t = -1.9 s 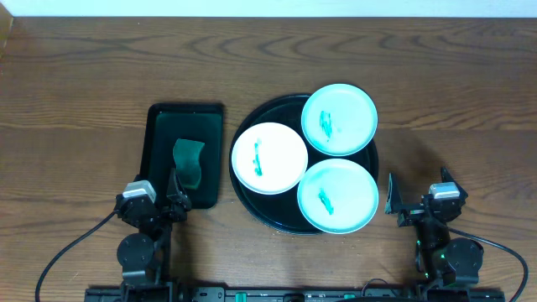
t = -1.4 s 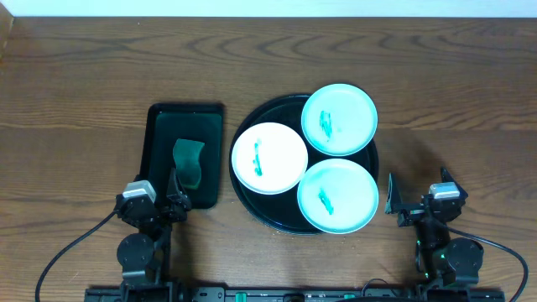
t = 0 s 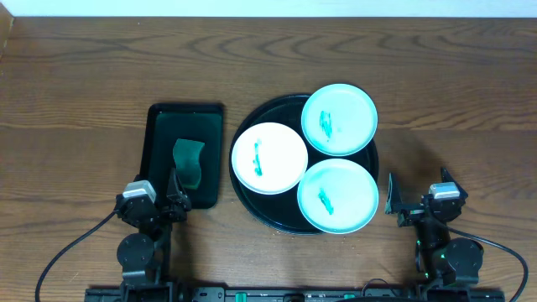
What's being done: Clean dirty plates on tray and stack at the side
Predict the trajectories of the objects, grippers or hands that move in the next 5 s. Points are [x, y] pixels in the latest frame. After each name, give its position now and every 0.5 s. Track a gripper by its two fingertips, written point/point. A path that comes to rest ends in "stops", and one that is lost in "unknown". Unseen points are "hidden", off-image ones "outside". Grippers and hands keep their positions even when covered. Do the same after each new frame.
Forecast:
robot's left gripper: [141, 176]/[173, 170] [141, 176]/[173, 170] [141, 176]/[173, 170] [141, 177]/[173, 170] [142, 175]/[174, 168] [138, 150]/[173, 143] [157, 137]/[196, 129] [151, 138]/[192, 128] [147, 145]/[186, 133] [154, 151]/[190, 139] [154, 154]/[190, 142]
robot's right gripper: [392, 173]/[439, 168] [392, 173]/[439, 168] [394, 173]/[441, 168] [394, 172]/[442, 168] [388, 173]/[434, 167] [384, 141]/[428, 134] [371, 115]/[406, 112] [312, 140]/[331, 137] [304, 155]/[313, 153] [305, 155]/[310, 155] [303, 154]/[305, 154]

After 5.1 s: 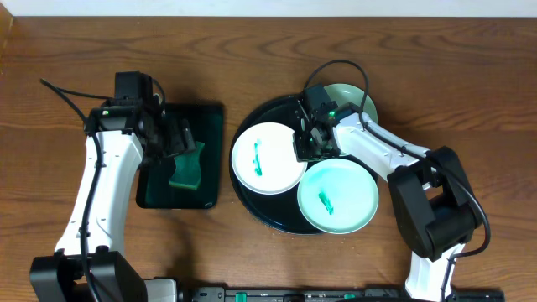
green sponge: [187, 164] [187, 164] [188, 165] [189, 166] [187, 162] [196, 159] [224, 158] [252, 158] [274, 158] [262, 163] [258, 159]
robot's left gripper: [154, 154]/[190, 142] [159, 163]/[190, 155] [179, 164]/[202, 161] [191, 165]/[193, 165] [184, 155]/[186, 155] [183, 154]/[186, 154] [201, 147]/[203, 147] [252, 150]/[254, 149] [270, 154]/[272, 154] [255, 164]/[257, 163] [260, 155]/[262, 155]

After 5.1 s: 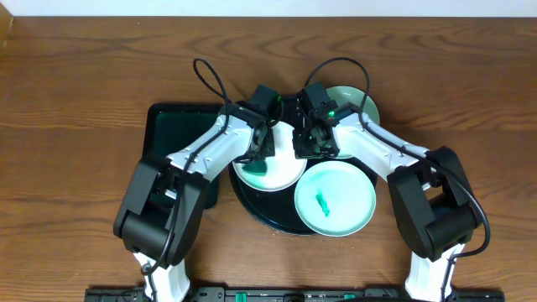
mint green plate: [335, 198] [336, 196] [338, 194] [337, 194] [336, 194] [336, 193] [334, 194] [339, 188] stops
mint green plate: [341, 122] [340, 120] [338, 118] [337, 117] [336, 117] [335, 116] [336, 117] [331, 112] stops
green sponge: [257, 158] [256, 159] [254, 161] [253, 163] [252, 164] [266, 165] [252, 163] [278, 169] [255, 160] [220, 135] [187, 117]
robot's left gripper: [253, 152]/[255, 152] [277, 163]/[279, 163] [254, 154]/[256, 154] [276, 167]/[278, 167] [245, 162]/[247, 162] [277, 168]/[279, 168] [248, 160]/[250, 160] [283, 165]/[285, 166] [249, 157]/[252, 157] [219, 108]/[222, 107] [173, 109]/[176, 107]
robot's right gripper: [304, 150]/[304, 150] [303, 150]/[303, 150] [303, 151]/[303, 151] [302, 151]/[302, 151] [302, 151]/[302, 151] [301, 152]/[301, 152] [301, 151]/[301, 151] [301, 151]/[301, 151] [301, 152]/[301, 152] [301, 152]/[301, 152] [302, 139]/[302, 139]

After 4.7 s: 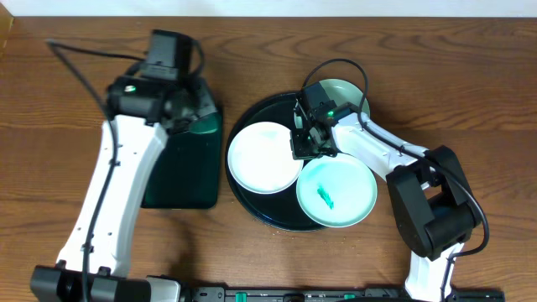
white plate: [265, 158] [272, 141] [280, 130] [287, 120] [324, 115] [381, 112] [429, 120] [425, 135] [419, 141] stops
green sponge: [202, 116] [176, 117] [176, 117] [176, 117] [176, 118] [177, 119] [177, 118] [177, 117] [179, 118] [191, 122] [192, 122]
robot's left gripper: [193, 107]/[195, 106] [169, 108]/[171, 107] [169, 108]/[171, 107] [169, 108]/[171, 107] [169, 108]/[171, 107] [170, 111]/[172, 109] [170, 110]/[172, 109] [170, 109]/[172, 108] [171, 109]/[174, 108] [189, 115]/[191, 114] [189, 113]/[191, 113]
robot's right gripper: [301, 152]/[301, 152] [305, 125]/[305, 125] [310, 110]/[310, 110] [308, 109]/[308, 109] [308, 123]/[308, 123] [357, 111]/[357, 111] [472, 136]/[472, 136] [457, 155]/[457, 156] [426, 144]/[443, 154] [374, 172]/[388, 174] [373, 191]/[378, 192]

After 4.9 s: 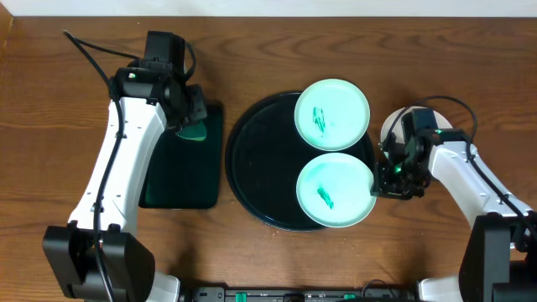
mint green plate: [336, 190] [313, 190] [292, 182] [278, 166] [275, 160] stops
green sponge: [192, 122] [192, 122] [195, 123] [211, 131] [242, 152] [256, 162] [258, 155] [262, 153] [261, 150] [257, 151] [255, 156]
robot's left gripper: [189, 113]/[191, 113] [189, 114]/[191, 113] [191, 114]/[194, 113] [212, 121]/[215, 120] [239, 147]/[242, 147] [258, 159]/[260, 158] [267, 153]/[269, 153] [260, 148]/[263, 149] [259, 133]/[261, 133] [266, 168]/[268, 168] [252, 149]/[254, 149]
robot's right gripper: [373, 193]/[381, 194] [355, 193]/[355, 193] [324, 176]/[324, 176] [312, 165]/[312, 165] [310, 164]/[310, 164] stops

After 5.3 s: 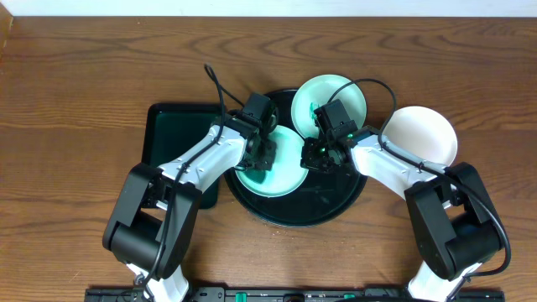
mint green plate: [272, 160] [272, 160] [271, 165] [271, 157] [271, 159] [271, 160] [270, 159] [271, 162] [271, 166] [294, 153] [297, 139]
mint green plate: [329, 109] [330, 110] [320, 104] [327, 108] [320, 104] [319, 104] [320, 104] [318, 103] [314, 102] stops
green sponge: [257, 164] [259, 154] [265, 175] [260, 162] [262, 169] [269, 166] [257, 159] [224, 141] [187, 120] [182, 119] [182, 119]
robot's left gripper: [262, 161]/[264, 161] [257, 146]/[259, 147] [272, 177]/[273, 178] [263, 154]/[265, 155] [261, 166]/[263, 167] [275, 165]/[277, 166] [253, 149]/[255, 150] [244, 132]/[246, 132] [183, 111]/[185, 110] [178, 110]/[180, 109] [178, 110]/[180, 109]
robot's right gripper: [306, 162]/[306, 162] [306, 162]/[306, 162] [305, 162]/[305, 162] [305, 163]/[305, 163] [305, 162]/[305, 162] [305, 162]/[305, 162] [305, 163]/[305, 163] [305, 163]/[305, 163] [307, 166]/[307, 166] [325, 144]/[325, 144] [320, 138]/[320, 138]

